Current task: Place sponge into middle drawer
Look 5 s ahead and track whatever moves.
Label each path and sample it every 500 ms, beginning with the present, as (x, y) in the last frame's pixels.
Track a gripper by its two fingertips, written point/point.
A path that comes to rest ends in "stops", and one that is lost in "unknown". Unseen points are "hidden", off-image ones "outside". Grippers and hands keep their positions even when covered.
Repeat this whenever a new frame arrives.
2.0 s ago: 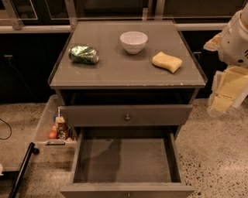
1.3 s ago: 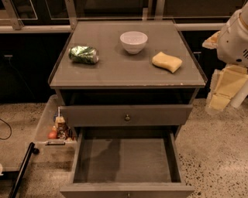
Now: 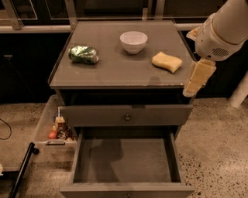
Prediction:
robot gripper: (186, 95)/(187, 36) (179, 84)/(187, 34) (175, 75)/(188, 36) (171, 74)/(185, 39) (168, 73)/(183, 43) (164, 73)/(180, 46) (162, 75)/(177, 49) (161, 72)/(172, 53) (162, 68)/(169, 56) stops

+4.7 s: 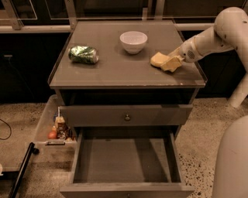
yellow sponge: (165, 62) (166, 65) (172, 69) (180, 85) (180, 101) (176, 116) (170, 130) (165, 139) (164, 142) (154, 143) (147, 145)
robot gripper: (162, 68)/(168, 56) (163, 71)/(168, 57) (170, 77)/(173, 61) (178, 94)/(180, 77) (178, 109)/(180, 92) (174, 125)/(176, 107) (168, 138)/(170, 121) (163, 147)/(165, 131) (162, 150)/(164, 134) (153, 151)/(155, 136) (146, 153)/(148, 138)

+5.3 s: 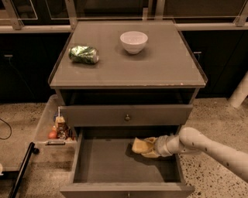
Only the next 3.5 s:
yellow sponge: (143, 147) (141, 150) (140, 151) (140, 151) (140, 153) stops
robot gripper: (142, 154)/(145, 140) (139, 157)/(142, 143) (139, 157)/(141, 143) (139, 160)/(142, 143) (141, 166)/(143, 140) (146, 170)/(148, 136) (158, 170)/(160, 130) (167, 172)/(167, 128)

